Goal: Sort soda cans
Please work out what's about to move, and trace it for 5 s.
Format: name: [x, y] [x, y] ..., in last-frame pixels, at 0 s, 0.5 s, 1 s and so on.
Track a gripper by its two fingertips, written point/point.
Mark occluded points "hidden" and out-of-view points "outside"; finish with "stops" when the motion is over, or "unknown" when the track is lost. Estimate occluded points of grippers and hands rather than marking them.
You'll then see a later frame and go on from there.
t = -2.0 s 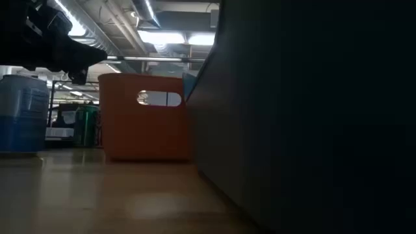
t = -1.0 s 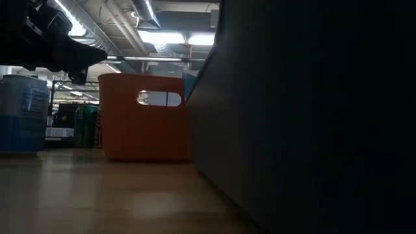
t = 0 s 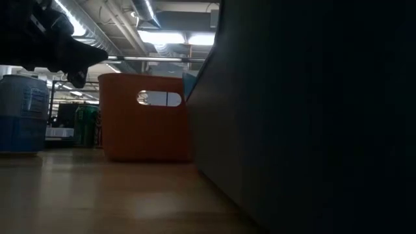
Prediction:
robot's left gripper: [107, 56]/[107, 55] [112, 61]/[112, 60] stops
robot's right gripper: [323, 58]/[323, 58] [330, 54]/[330, 54] [344, 44]/[344, 44] [346, 29]/[346, 29] [322, 27]/[322, 27] [311, 57]/[311, 57] [312, 80]/[312, 80] [312, 92]/[325, 90] [313, 101]/[330, 96] [310, 101]/[329, 98] [314, 112]/[334, 108]

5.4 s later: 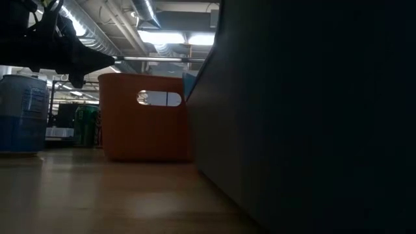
robot's right gripper: [311, 118]/[332, 115] [314, 120]/[329, 118] [311, 101]/[326, 100] [292, 77]/[305, 78] [264, 76]/[275, 79] [262, 105]/[273, 104] [265, 111]/[276, 109] [264, 111]/[275, 109] [263, 111]/[274, 109] [262, 116]/[272, 114] [264, 118]/[276, 112]

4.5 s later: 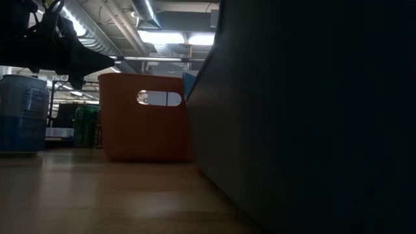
robot's right gripper: [262, 116]/[272, 114] [264, 118]/[276, 112] [270, 98]/[281, 92] [298, 100]/[310, 91] [306, 102]/[320, 95] [307, 105]/[323, 98] [307, 115]/[324, 110] [308, 123]/[325, 118] [311, 124]/[324, 120] [308, 109]/[320, 106] [285, 81]/[297, 80]

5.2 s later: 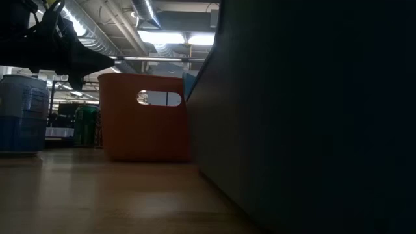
robot's right gripper: [272, 71]/[283, 72] [242, 59]/[252, 62] [243, 84]/[252, 85] [243, 105]/[251, 104] [242, 110]/[250, 108] [239, 117]/[249, 114] [243, 102]/[251, 99] [256, 66]/[261, 68] [296, 19]/[293, 27] outside outside

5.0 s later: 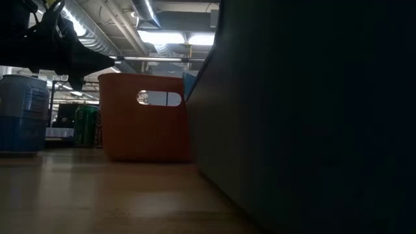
robot's right gripper: outside outside outside outside outside outside outside outside outside outside outside/[401, 24]

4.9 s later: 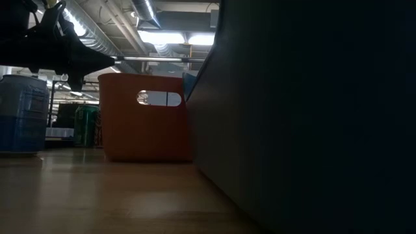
robot's left gripper: [113, 62]/[113, 61] [113, 61]/[113, 60] [113, 63]/[113, 62] [113, 63]/[113, 62] [113, 63]/[113, 62] [113, 63]/[113, 62] [114, 57]/[114, 56] [110, 35]/[116, 22] [105, 55]/[118, 54] [105, 62]/[116, 65] [93, 68]/[104, 74]
robot's right gripper: outside [302, 29]/[306, 36] [286, 78]/[292, 81] [286, 102]/[293, 103] [285, 111]/[293, 111] [279, 112]/[288, 112] [274, 78]/[283, 81] [270, 59]/[279, 65] [265, 57]/[273, 62] [270, 71]/[276, 74] [271, 71]/[276, 75]

